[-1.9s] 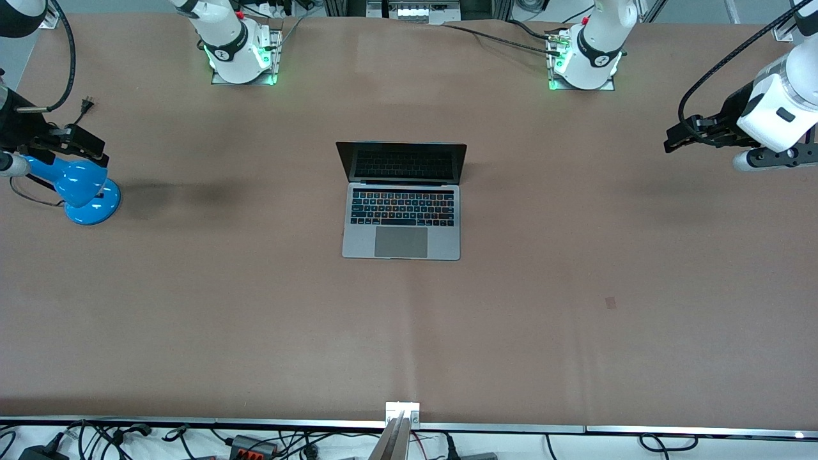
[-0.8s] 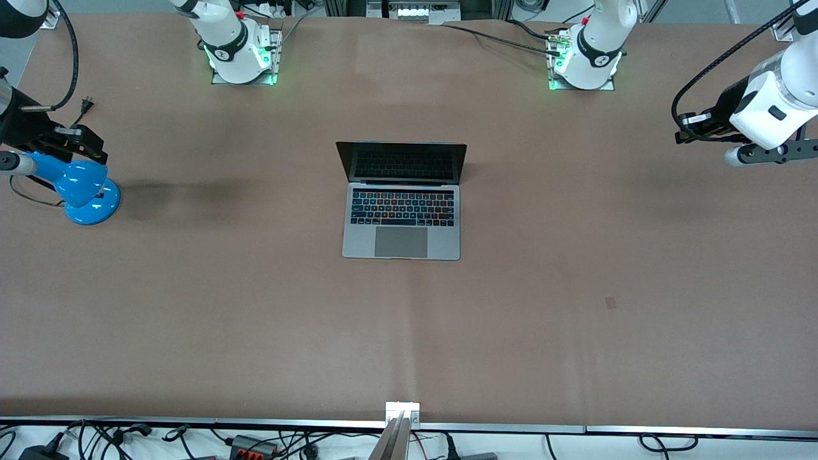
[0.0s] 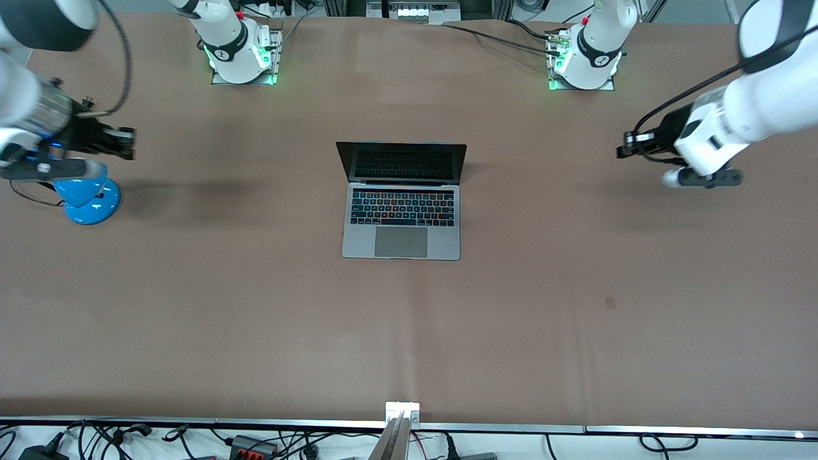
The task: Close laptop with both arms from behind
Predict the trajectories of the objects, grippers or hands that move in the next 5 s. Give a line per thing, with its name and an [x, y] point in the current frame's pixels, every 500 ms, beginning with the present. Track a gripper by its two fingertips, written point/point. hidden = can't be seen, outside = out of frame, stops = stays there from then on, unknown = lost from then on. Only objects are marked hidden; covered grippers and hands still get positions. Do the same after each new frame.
silver laptop: [401, 201] [401, 201] [401, 201] [401, 201] [401, 201] [401, 204] [401, 210] [401, 218] stops
robot's left gripper: [618, 154]/[618, 154] [540, 157]/[541, 157] [494, 140]/[495, 140] [469, 118]/[469, 118] [459, 134]/[459, 134] [451, 152]/[451, 152] [450, 167]/[450, 167] [449, 183]/[450, 183] [448, 199]/[448, 199] [448, 216]/[449, 216] [447, 226]/[447, 226]
robot's right gripper: [132, 156]/[133, 156] [230, 151]/[231, 151] [303, 127]/[304, 127] [329, 122]/[330, 122] [346, 131]/[346, 131] [351, 139]/[352, 139] [357, 153]/[358, 153] [359, 171]/[359, 171] [363, 197]/[364, 197] [365, 213]/[365, 213] [363, 225]/[363, 225]

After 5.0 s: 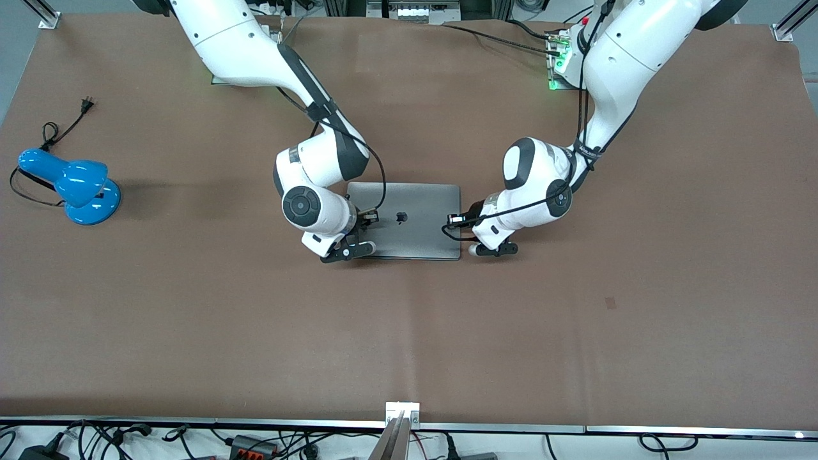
robot's left gripper: [447, 226]/[448, 226] [450, 230]/[451, 230] [451, 226]/[451, 226] [503, 194]/[503, 194] [603, 135]/[605, 135] [600, 143]/[624, 142] [631, 153]/[680, 147] [638, 160]/[685, 154] [634, 153]/[681, 149] stops
robot's right gripper: [362, 226]/[363, 226] [361, 229]/[362, 229] [358, 238]/[358, 238] [315, 242]/[316, 242] [237, 228]/[265, 227] [170, 207]/[216, 208] [114, 214]/[160, 221] [44, 217]/[92, 225] [40, 214]/[89, 219] [57, 184]/[104, 189] [55, 163]/[103, 167]

